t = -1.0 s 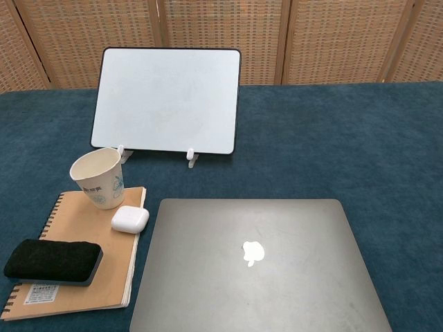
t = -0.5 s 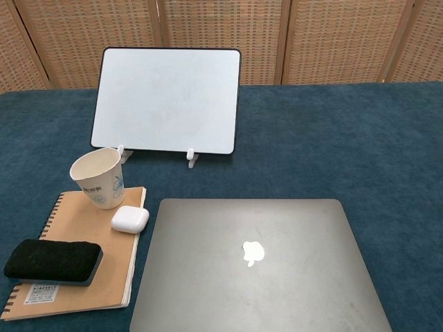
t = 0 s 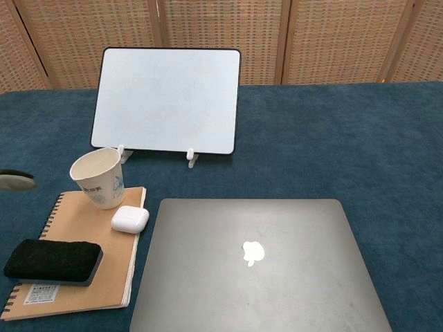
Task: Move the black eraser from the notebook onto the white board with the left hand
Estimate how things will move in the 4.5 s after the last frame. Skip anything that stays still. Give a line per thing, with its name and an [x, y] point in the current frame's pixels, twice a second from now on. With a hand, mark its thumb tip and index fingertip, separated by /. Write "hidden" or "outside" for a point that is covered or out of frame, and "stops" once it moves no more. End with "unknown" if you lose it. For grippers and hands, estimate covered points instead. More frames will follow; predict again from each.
black eraser: [54, 262] [54, 262] [51, 262] [43, 260] [57, 123] [88, 52] [116, 67] [134, 88] stops
left robot hand: [0, 270]/[35, 185] [51, 293]/[102, 214] [63, 286]/[94, 232] [60, 277]/[77, 235] [76, 140]/[83, 96] [107, 69]/[110, 29] [131, 82]/[138, 48] [144, 100]/[154, 65] [146, 86]/[158, 20] [102, 82]/[114, 0]

